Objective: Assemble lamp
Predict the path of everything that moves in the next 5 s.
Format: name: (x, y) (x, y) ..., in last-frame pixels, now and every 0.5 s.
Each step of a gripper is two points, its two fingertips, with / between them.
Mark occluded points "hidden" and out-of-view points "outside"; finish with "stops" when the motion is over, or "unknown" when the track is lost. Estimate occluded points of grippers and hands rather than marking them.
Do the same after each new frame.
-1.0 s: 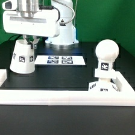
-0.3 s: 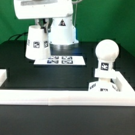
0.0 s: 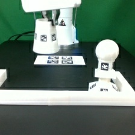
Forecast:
white lamp shade: (46, 37) (58, 27) (57, 30) (75, 27) (93, 24) (105, 26) (106, 37) (106, 45) (106, 51) (105, 57) (101, 58)
white lamp base: (104, 84) (104, 84) (104, 84) (104, 84) (104, 84) (104, 84) (104, 84) (104, 84) (103, 84) (103, 84) (99, 82)
gripper: (55, 26)/(56, 26) (69, 14)/(70, 14) (69, 16)/(70, 16) (89, 6)/(91, 5) outside (120, 12)/(122, 11) (123, 26)/(125, 26) (123, 28)/(125, 28) (126, 38)/(128, 38) (121, 41)/(132, 42) (114, 37)/outside

